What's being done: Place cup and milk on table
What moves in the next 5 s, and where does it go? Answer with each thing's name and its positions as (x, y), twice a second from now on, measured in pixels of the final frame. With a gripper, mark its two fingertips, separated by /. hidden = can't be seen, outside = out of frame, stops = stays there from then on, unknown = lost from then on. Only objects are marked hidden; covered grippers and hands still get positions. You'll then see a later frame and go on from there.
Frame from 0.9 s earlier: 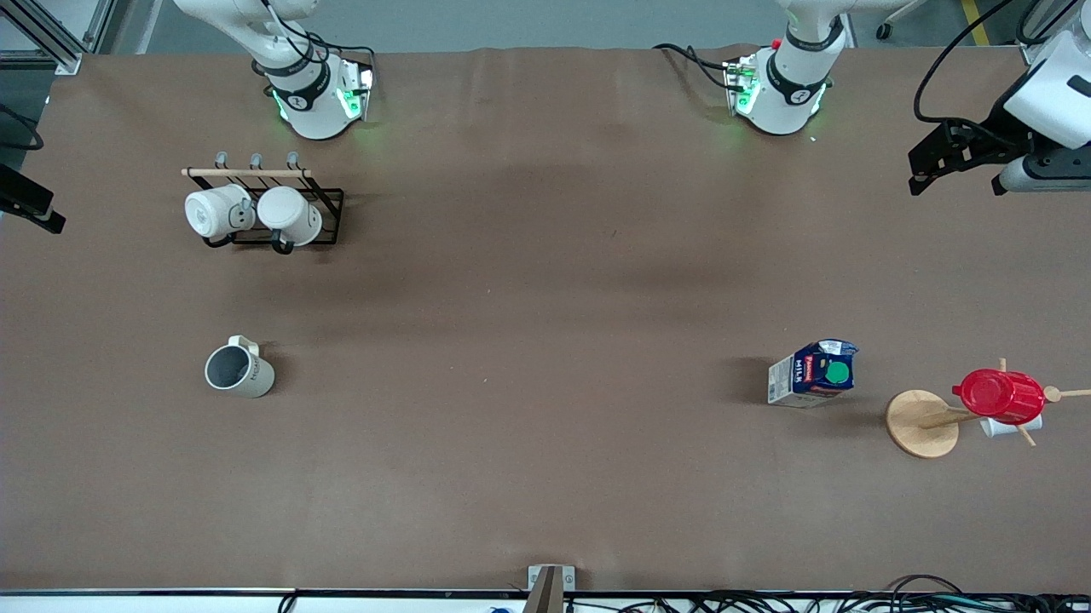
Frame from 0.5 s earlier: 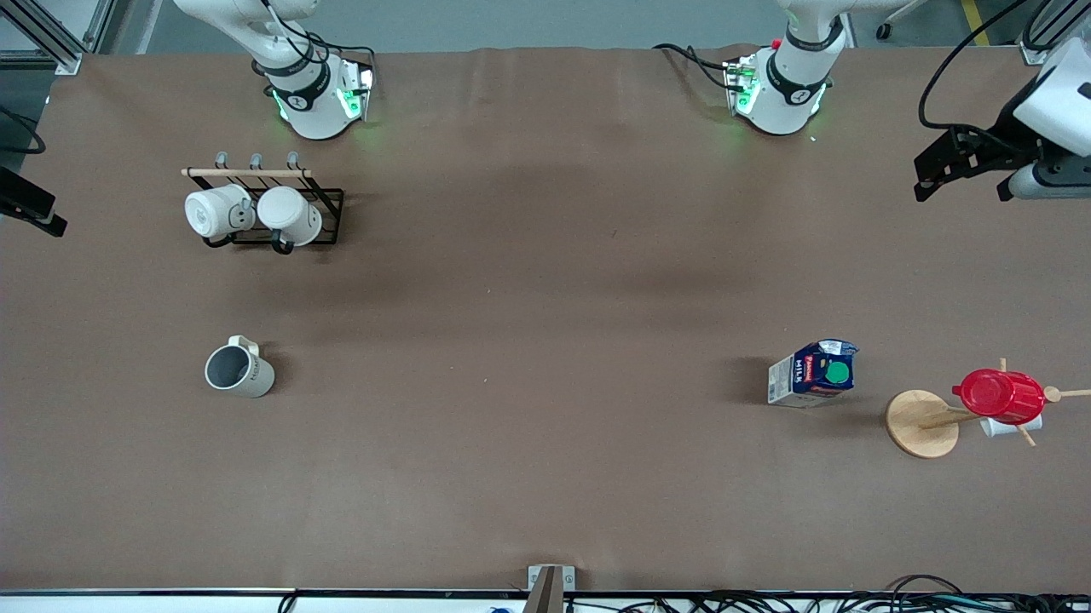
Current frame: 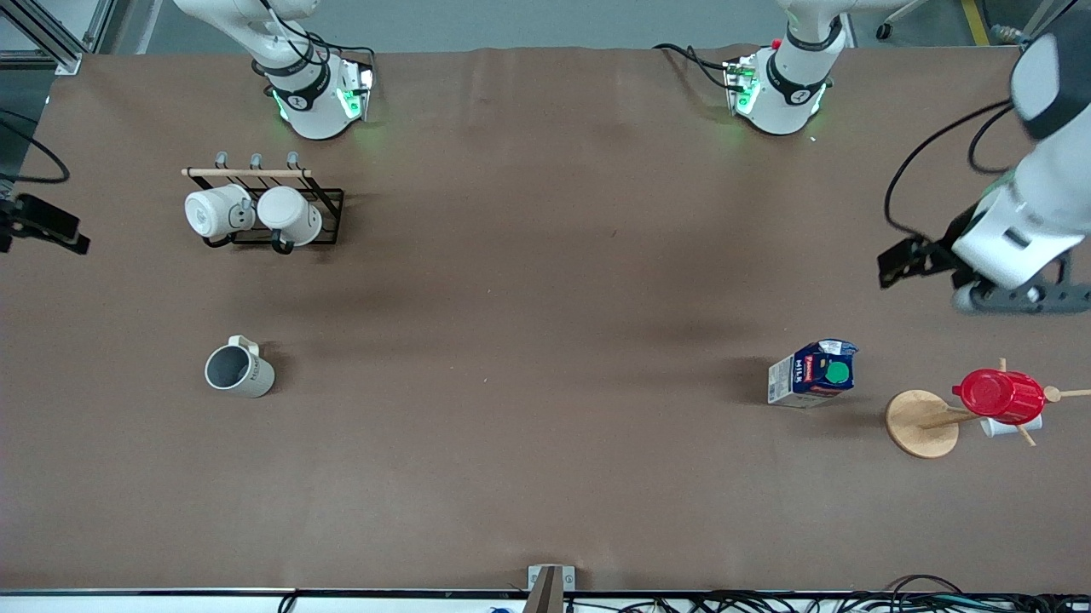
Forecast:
grey mug: (239, 368) (239, 368) (239, 368) (239, 368) (251, 364) (307, 355) (430, 337) (502, 324) (523, 318) stops
blue and white milk carton: (811, 373) (811, 373) (811, 373) (811, 373) (812, 373) (817, 371) (811, 359) (752, 346) (684, 331) (636, 316) (597, 303)
robot's left gripper: (885, 282)/(952, 282) (840, 344)/(899, 346) (825, 363)/(876, 366) (817, 363)/(862, 366) (820, 361)/(845, 363) (833, 360)/(854, 361) (826, 346)/(847, 347) (764, 333)/(785, 332) (675, 314)/(695, 311) (638, 303)/(656, 300) (579, 292)/(598, 289)
robot's right gripper: (13, 246)/(85, 248) (128, 347)/(185, 345) (168, 377)/(219, 368) (194, 373)/(237, 364) (232, 370)/(236, 370) (278, 361)/(280, 361) (413, 331)/(415, 332) (485, 320)/(487, 320) (504, 314)/(508, 315) (471, 311)/(505, 324) (279, 308)/(335, 324)

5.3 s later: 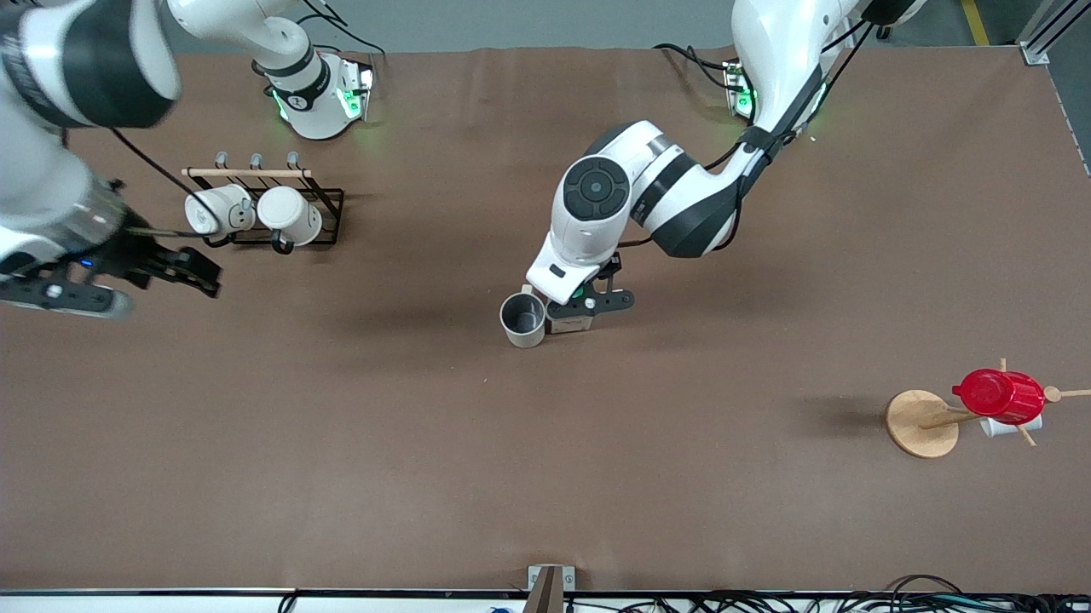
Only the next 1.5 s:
robot's left gripper: (563, 284)/(581, 281) (552, 285)/(587, 281) (574, 296)/(629, 287) (788, 288)/(861, 280)
robot's right gripper: (151, 283)/(214, 291) (63, 232)/(132, 236) (55, 226)/(125, 230) (51, 225)/(121, 230)

